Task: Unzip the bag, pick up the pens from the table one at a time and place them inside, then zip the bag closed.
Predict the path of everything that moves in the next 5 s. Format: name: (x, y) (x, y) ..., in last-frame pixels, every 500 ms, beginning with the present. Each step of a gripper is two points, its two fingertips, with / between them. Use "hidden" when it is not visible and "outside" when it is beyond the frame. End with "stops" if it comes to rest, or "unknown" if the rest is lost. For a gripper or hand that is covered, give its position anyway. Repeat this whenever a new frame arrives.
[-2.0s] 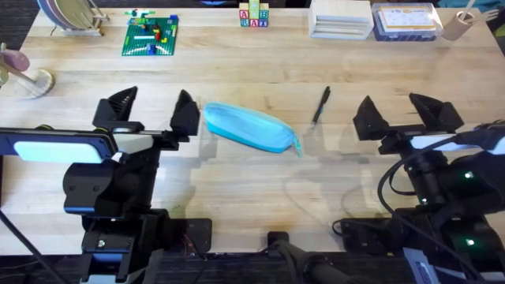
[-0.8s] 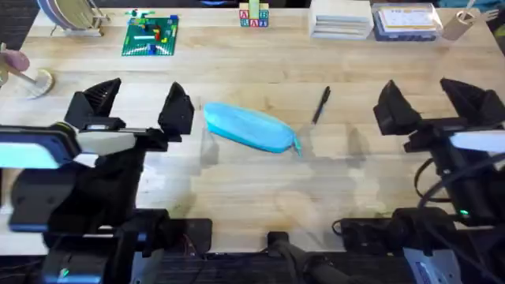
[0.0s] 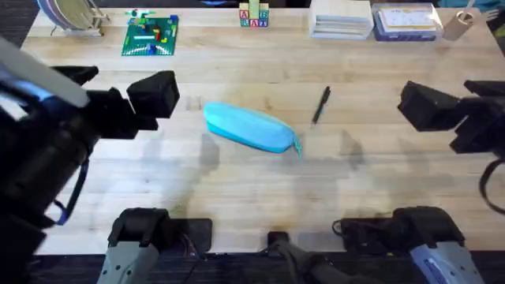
robot's left gripper: (98, 69)/(158, 70) (118, 74)/(171, 75) (141, 88)/(186, 89) (142, 85)/(187, 86) (164, 76)/(199, 98) (182, 89)/(196, 124) (187, 73)/(195, 108) (196, 73)/(196, 113) (210, 79)/(204, 117) (214, 85)/(207, 120) (216, 87)/(209, 121)
robot's right gripper: (414, 79)/(470, 79) (397, 84)/(450, 84) (389, 89)/(438, 90) stops

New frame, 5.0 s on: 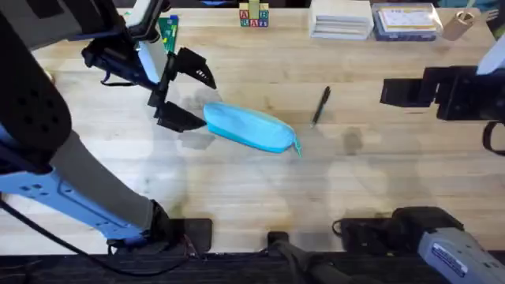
robot's left gripper: (216, 87)/(209, 121) (217, 90)/(209, 122) (215, 97)/(211, 114) (213, 105)/(213, 105) stops
robot's right gripper: (389, 89)/(438, 90) (389, 89)/(438, 90) (389, 89)/(438, 90) (389, 89)/(438, 90) (364, 105)/(404, 94) (351, 138)/(378, 110) (339, 138)/(359, 111) (320, 136)/(338, 117) (318, 136)/(336, 119) (311, 140)/(332, 121) (299, 146)/(321, 129)

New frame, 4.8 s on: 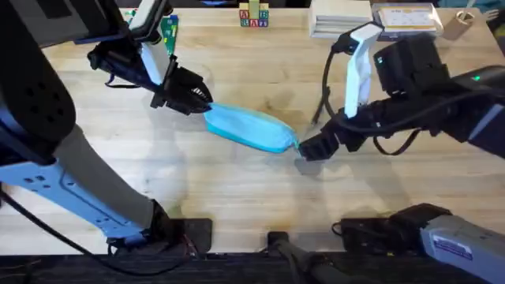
robot's right gripper: (300, 147)/(321, 128) (298, 144)/(320, 127) (295, 147)/(317, 131) (284, 154)/(304, 135) (286, 150)/(300, 137) (289, 147)/(297, 140) (291, 146)/(296, 141) (292, 145)/(295, 142) (293, 143)/(293, 143) (294, 144)/(294, 144) (295, 136)/(295, 136)

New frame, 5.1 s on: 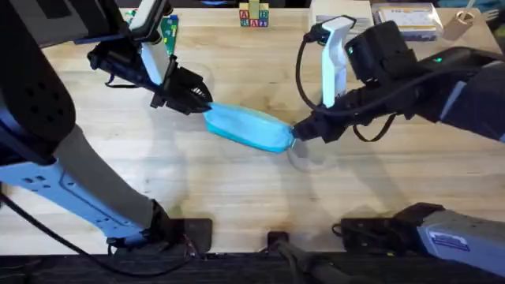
robot's right gripper: (294, 131)/(294, 131) (292, 117)/(292, 117) (288, 115)/(288, 115) (272, 111)/(272, 111) (250, 109)/(250, 109) (233, 104)/(233, 104) (219, 105)/(219, 105) (215, 102)/(215, 102) (215, 102)/(215, 102) (202, 118)/(222, 93) (212, 110)/(235, 87)

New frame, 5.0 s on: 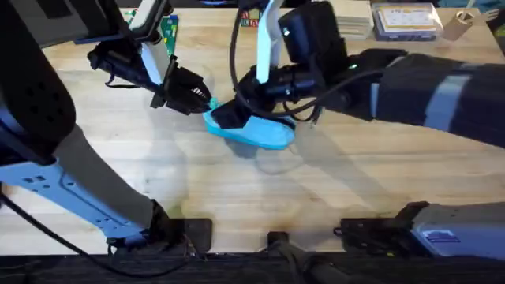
robot's left gripper: (213, 105)/(213, 105) (215, 98)/(212, 111) (217, 89)/(210, 121) (210, 79)/(203, 112) (203, 66)/(195, 100) (196, 77)/(197, 98) (193, 78)/(201, 88) (181, 77)/(201, 90) (156, 89)/(191, 103) stops
robot's right gripper: (212, 110)/(235, 87) (234, 106)/(257, 83) (249, 105)/(274, 77) (262, 107)/(289, 77) (272, 104)/(301, 73) (273, 102)/(302, 72) (273, 102)/(303, 72) (273, 102)/(303, 72) (279, 111)/(305, 84) (294, 101)/(294, 101) (297, 120)/(297, 120)

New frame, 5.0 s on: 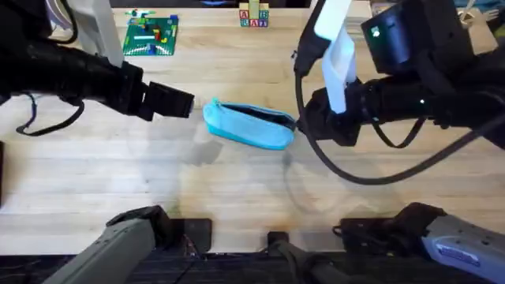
robot's right gripper: (297, 120)/(297, 120) (286, 121)/(286, 121) (281, 124)/(281, 124) (278, 125)/(278, 125) (273, 143)/(282, 110) (272, 142)/(283, 109) (273, 125)/(292, 89) (304, 90)/(345, 70) (324, 84)/(371, 75) (326, 88)/(373, 86) (332, 75)/(374, 88)

